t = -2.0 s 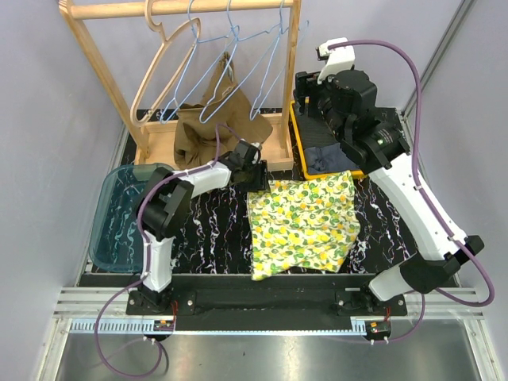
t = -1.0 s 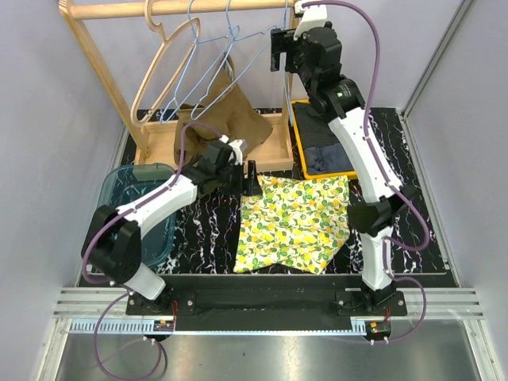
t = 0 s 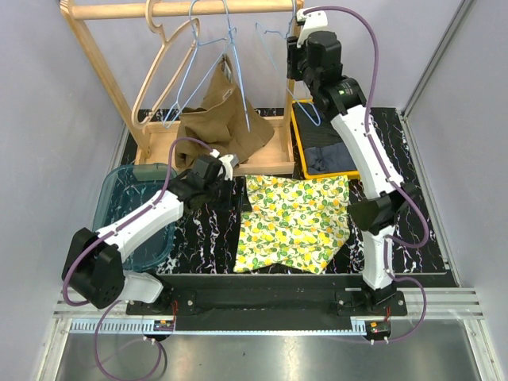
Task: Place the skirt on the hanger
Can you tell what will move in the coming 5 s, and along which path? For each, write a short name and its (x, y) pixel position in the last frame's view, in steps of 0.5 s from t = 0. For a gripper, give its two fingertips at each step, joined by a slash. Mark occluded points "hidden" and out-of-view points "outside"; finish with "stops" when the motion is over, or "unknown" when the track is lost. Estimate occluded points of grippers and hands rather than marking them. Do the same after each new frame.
light blue wire hanger: (289, 62) (289, 65) (290, 63) (287, 61) (287, 81) (271, 183) (259, 243) (251, 252) (247, 255) (245, 256) (246, 251)
robot's left gripper: (232, 207)/(251, 209) (231, 207)/(250, 209) (230, 209)/(249, 211) (229, 210)/(248, 212) (226, 210)/(246, 212) (219, 220)/(239, 222) (220, 237)/(237, 238) (230, 248)/(245, 248) (233, 255)/(245, 255) (243, 263)/(244, 263) (247, 251)/(247, 251)
robot's right gripper: (288, 60)/(299, 58) (294, 52)/(300, 51) (284, 62)/(294, 60) (284, 58)/(284, 58) (291, 68)/(291, 68) (280, 174)/(280, 174) (251, 239)/(251, 239) (249, 247)/(249, 247) stops

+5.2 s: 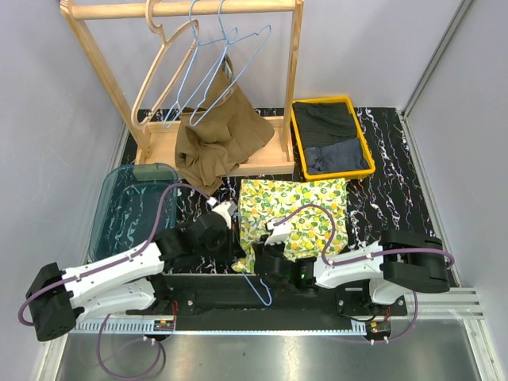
lemon print skirt: (291, 224) (291, 226) (293, 228) (295, 229) (295, 232) (295, 236) stops
light blue wire hanger: (247, 249) (255, 237) (260, 234) (263, 236) (265, 232) (270, 226) (276, 224) stops
robot's left gripper: (245, 254)/(245, 254) (245, 264)/(248, 265) (225, 247)/(245, 245) (249, 246)/(257, 245) (250, 248)/(250, 248) (249, 247)/(249, 247) (233, 242)/(253, 242) (247, 213)/(263, 211) (251, 209)/(261, 207) (250, 203)/(260, 201) (255, 207)/(255, 207)
robot's right gripper: (255, 243)/(255, 243) (263, 235)/(263, 235) (268, 231)/(268, 231) (270, 233)/(270, 233) (274, 231)/(274, 231) (279, 220)/(279, 220) (285, 223)/(285, 223) (286, 226)/(286, 226) stops

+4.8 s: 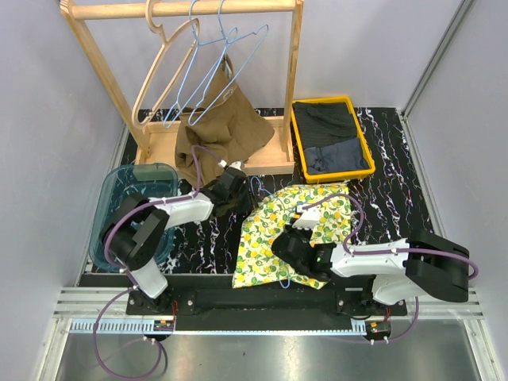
lemon print skirt: (294, 237) (293, 237) (286, 234) (281, 232) (278, 231) (279, 229) (281, 223) (289, 211) (273, 261) (270, 264) (262, 276)
light blue wire hanger: (279, 226) (279, 227) (282, 228) (290, 227) (298, 226) (298, 220) (294, 207) (290, 192) (272, 227) (266, 236) (260, 239)
robot's left gripper: (251, 206)/(257, 205) (255, 199)/(255, 199) (242, 179)/(242, 179) (229, 187)/(229, 187) (225, 187)/(226, 187) (224, 192)/(236, 190) (221, 186)/(241, 183) (214, 171)/(237, 174) (226, 188)/(236, 213) (239, 213)/(240, 232) (246, 235)/(246, 235)
robot's right gripper: (287, 227)/(287, 227) (287, 228)/(287, 228) (290, 228)/(290, 228) (297, 225)/(297, 225) (305, 224)/(305, 224) (299, 218)/(299, 218) (293, 203)/(293, 203) (288, 189)/(288, 189) (274, 220)/(274, 220) (269, 234)/(269, 234) (269, 235)/(269, 235)

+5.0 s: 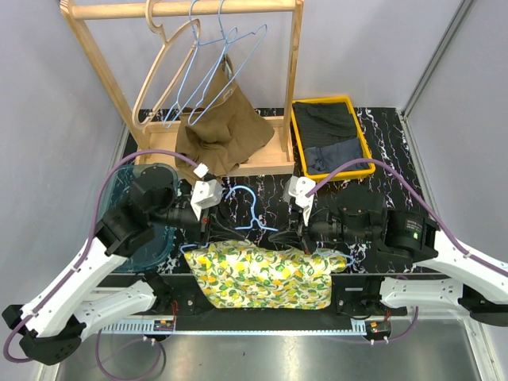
lemon print skirt: (264, 276) (238, 276) (240, 274) (270, 246) (293, 187) (289, 176) (282, 172) (281, 172) (284, 181) (284, 187) (286, 184)
light blue wire hanger: (262, 239) (240, 239) (239, 240) (268, 215) (299, 162) (296, 151) (292, 144) (292, 144) (292, 147) stops
robot's left gripper: (246, 235)/(246, 235) (234, 232)/(234, 232) (218, 234)/(218, 234) (189, 181)/(214, 204) (197, 180)/(224, 196) (255, 197)/(274, 220) (276, 196)/(297, 220) (285, 202)/(299, 216) (293, 207)/(293, 207) (288, 208)/(288, 208) (296, 207)/(297, 208)
robot's right gripper: (269, 235)/(269, 235) (270, 249)/(272, 235) (271, 250)/(271, 250) (296, 221)/(296, 221) (312, 183)/(312, 183) (302, 166)/(302, 166) (299, 167)/(299, 167) (296, 167)/(296, 167) (297, 166)/(297, 166) (291, 168)/(291, 168) (294, 170)/(294, 170)

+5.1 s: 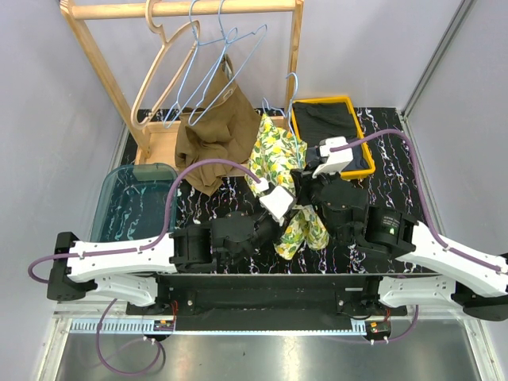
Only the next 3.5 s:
lemon print skirt: (287, 183) (278, 178) (275, 142) (272, 111) (268, 110) (263, 109) stops
light blue wire hanger: (293, 148) (287, 144) (282, 103) (276, 69) (268, 69) (261, 68) stops
robot's left gripper: (295, 206)/(298, 209) (253, 189)/(281, 213) (211, 188)/(243, 202) (216, 205)/(247, 217) (214, 210)/(244, 221) (209, 212)/(239, 222) (213, 212)/(244, 222) (217, 210)/(246, 216)
robot's right gripper: (294, 169)/(294, 169) (289, 165)/(289, 165) (279, 139)/(279, 139) (278, 83)/(278, 83) (264, 86)/(264, 86) (269, 91)/(300, 87) (310, 152)/(342, 151) (307, 178)/(337, 177)

